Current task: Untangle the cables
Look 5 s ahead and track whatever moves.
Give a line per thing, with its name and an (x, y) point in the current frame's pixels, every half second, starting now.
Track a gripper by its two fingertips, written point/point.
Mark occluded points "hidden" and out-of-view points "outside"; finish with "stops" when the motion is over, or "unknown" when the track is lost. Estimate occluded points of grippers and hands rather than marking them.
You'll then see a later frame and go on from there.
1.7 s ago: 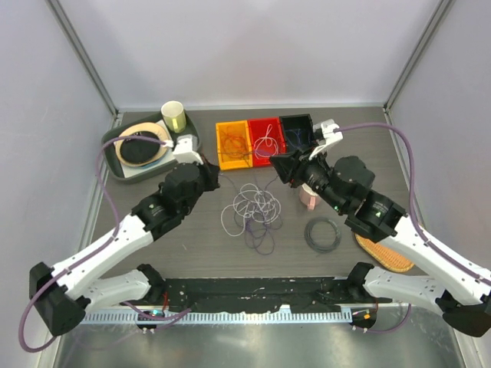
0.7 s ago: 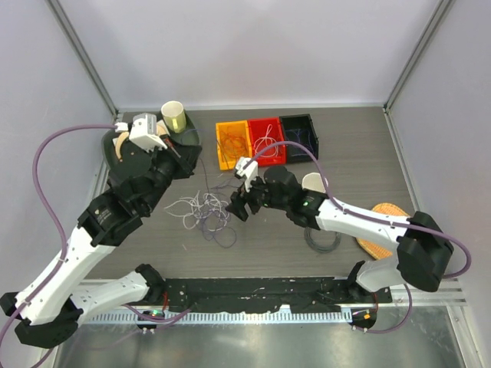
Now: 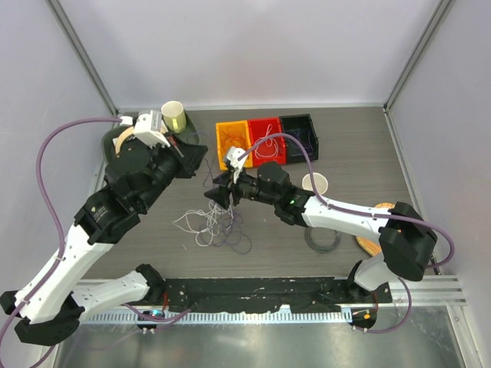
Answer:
dark purple cable: (219, 198) (226, 199) (234, 200) (241, 201) (244, 202) (247, 202) (260, 198) (277, 192) (309, 182) (348, 171) (378, 148)
white cable: (202, 222) (216, 223) (230, 224) (244, 225) (246, 231) (247, 231) (244, 215) (231, 207) (210, 215) (196, 221) (184, 226)
white cable: (213, 222) (225, 224) (237, 225) (249, 227) (250, 233) (252, 234) (261, 223) (264, 217) (251, 223) (238, 229) (228, 236)
purple cable: (228, 227) (237, 227) (247, 226) (257, 226) (258, 227) (259, 227) (258, 215) (254, 205) (243, 202) (233, 203) (228, 204)
dark purple cable: (234, 235) (243, 235) (252, 235) (261, 235) (263, 240) (267, 241) (274, 228) (273, 219) (256, 218) (244, 219) (237, 220)
robot's left gripper: (205, 146)/(206, 146) (186, 172)/(210, 174) (199, 198)/(220, 205) (176, 194)/(195, 200) (222, 212)/(242, 220) (251, 212)/(262, 218) (243, 205)/(244, 205) (185, 198)/(186, 197) (146, 195)/(146, 195) (124, 205)/(125, 205) (117, 210)/(117, 210)
robot's right gripper: (206, 193)/(213, 180) (217, 172)/(218, 171) (236, 168)/(236, 168) (252, 198)/(252, 198) (253, 202)/(253, 202) (253, 202)/(254, 202) (275, 179)/(275, 179) (328, 168)/(329, 168) (356, 163)/(356, 163) (388, 146)/(388, 146) (391, 122)/(391, 122)

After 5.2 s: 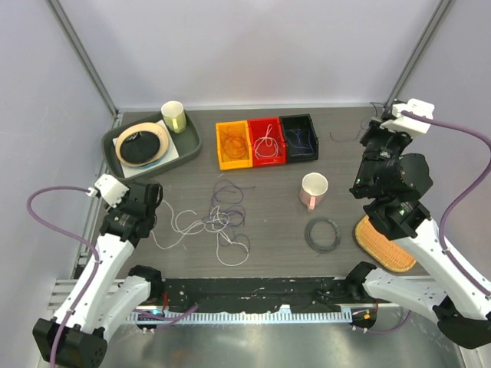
dark purple cable: (364, 127) (319, 98) (318, 103) (310, 107) (308, 107) (307, 113) (307, 123) (304, 124) (302, 126) (300, 130) (298, 139)
white cable: (184, 225) (188, 213) stops
robot's left gripper: (127, 211)/(135, 202) (141, 203)/(162, 184) (149, 200)/(171, 183) stops
robot's right gripper: (386, 108)/(386, 108) (339, 78)/(339, 78) (341, 67)/(341, 67) (340, 60)/(340, 61) (333, 61)/(334, 61) (340, 57)/(341, 58) (345, 49)/(345, 49) (325, 68)/(326, 68) (326, 83)/(326, 83) (316, 102)/(317, 102) (309, 126)/(309, 126)

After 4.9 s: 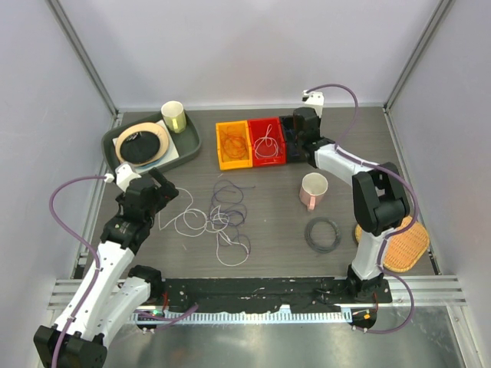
white cable: (188, 213) (188, 213) (188, 213) (188, 213) (188, 214) (190, 216) (193, 222) (194, 208) (197, 195) (202, 185) (205, 178)
robot's left gripper: (149, 201)/(171, 184) (148, 201)/(170, 184) (148, 201)/(170, 184) (149, 200)/(171, 184) (165, 205)/(186, 190) (178, 224)/(198, 208) (182, 224)/(187, 220) (180, 194)/(180, 194) (180, 148)/(180, 148) (187, 145)/(187, 145) (193, 143)/(193, 143)
robot's right gripper: (309, 125)/(309, 125) (304, 142)/(305, 142) (303, 139)/(304, 139) (297, 122)/(318, 123) (267, 149)/(289, 144) (229, 231)/(242, 214) (238, 223)/(254, 209) (241, 223)/(256, 207) (218, 197)/(230, 169) (194, 195)/(208, 169) (199, 209)/(214, 186)

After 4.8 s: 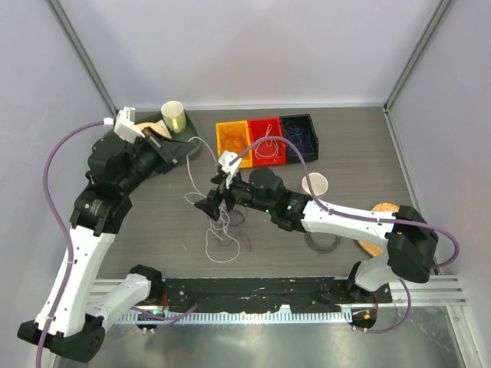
white cable: (205, 178) (206, 179) (210, 182) (240, 165) (281, 102) (270, 103) (266, 117) (266, 134) (266, 142) stops
white cable: (222, 234) (222, 233) (222, 233) (224, 232) (248, 217) (252, 215) stops
purple cable: (228, 205) (228, 205) (228, 205) (229, 204) (238, 200) stops
dark purple cable: (235, 222) (235, 222) (235, 222) (236, 220) (252, 213) (257, 211) stops
robot's left gripper: (192, 144)/(193, 144) (195, 142)/(195, 142) (177, 157)/(191, 147) (175, 186)/(191, 175) (200, 194)/(217, 184) (232, 188)/(250, 186) (198, 202)/(221, 193) (180, 213)/(205, 201) stops
robot's right gripper: (196, 204)/(211, 180) (193, 195)/(210, 179) (215, 171)/(216, 170) (247, 125)/(247, 125) (278, 52)/(279, 52) (269, 40)/(270, 40) (255, 72)/(255, 72) (263, 90)/(264, 90) (272, 88)/(273, 88) (269, 104)/(270, 104) (264, 125)/(265, 125)

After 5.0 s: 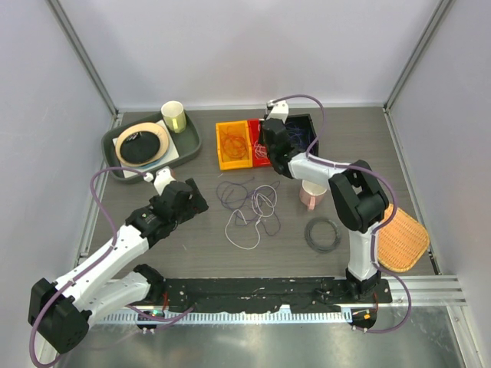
white cable: (252, 215) (252, 215) (252, 215) (252, 215) (252, 215) (252, 215) (251, 210) (248, 197) (252, 200) (254, 204) (254, 206)
purple cable: (239, 201) (239, 201) (239, 201) (239, 201) (239, 201) (239, 201) (241, 202) (246, 204) (249, 209) (251, 212) (254, 214)
dark purple cable: (259, 210) (259, 210) (259, 210) (259, 210) (259, 210) (259, 210) (259, 210) (259, 208) (263, 216) (265, 220) (265, 220)
robot's left gripper: (180, 212)/(204, 200) (180, 212)/(204, 200) (180, 213)/(204, 201) (184, 214)/(207, 202) (200, 215)/(223, 206) (205, 217)/(228, 208) (205, 216)/(228, 208) (216, 208)/(236, 202) (229, 196)/(245, 195) (257, 203)/(275, 212) (253, 203)/(267, 210)
robot's right gripper: (264, 127)/(265, 127) (260, 138)/(260, 138) (259, 141)/(264, 141) (254, 122)/(276, 121) (255, 188)/(278, 180) (268, 193)/(283, 190) (277, 195)/(277, 195) (254, 157)/(254, 157) (264, 162)/(264, 162) (267, 165)/(268, 165) (270, 171)/(270, 170)

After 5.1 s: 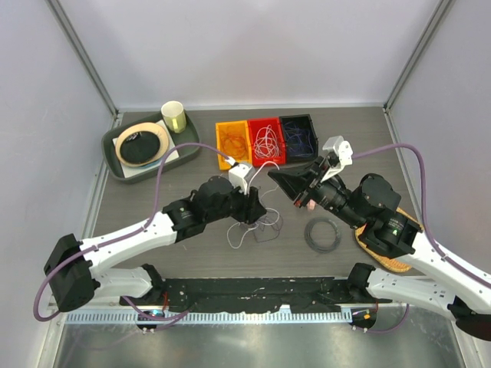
white cable: (254, 206) (255, 206) (254, 206) (254, 206) (255, 206) (251, 205) (233, 208) (220, 205) (217, 203) (210, 192) (194, 184)
purple cable: (254, 214) (255, 213) (254, 214) (253, 215) (252, 216) (251, 215) (241, 211) (233, 212) (234, 211) (236, 203) (222, 199)
dark purple cable: (265, 220) (268, 222) (266, 222) (264, 222) (263, 223) (263, 221) (258, 216) (247, 213) (249, 214) (260, 209) (271, 210)
robot's left gripper: (256, 205)/(266, 210) (259, 205)/(259, 205) (249, 194)/(255, 198) (254, 198)/(259, 200) (256, 199)/(257, 199) (251, 196)/(251, 196) (224, 172)/(224, 172) (213, 175)/(214, 175) (212, 177)/(213, 177) (193, 161)/(194, 161) (135, 153)/(135, 153)
robot's right gripper: (270, 170)/(270, 170) (267, 171)/(267, 170) (259, 168)/(259, 168) (255, 170)/(255, 170) (266, 172)/(266, 172) (257, 170)/(261, 167) (260, 201)/(282, 189) (246, 230)/(257, 210) (226, 234)/(232, 220) (242, 208)/(243, 207) (327, 189)/(327, 190)

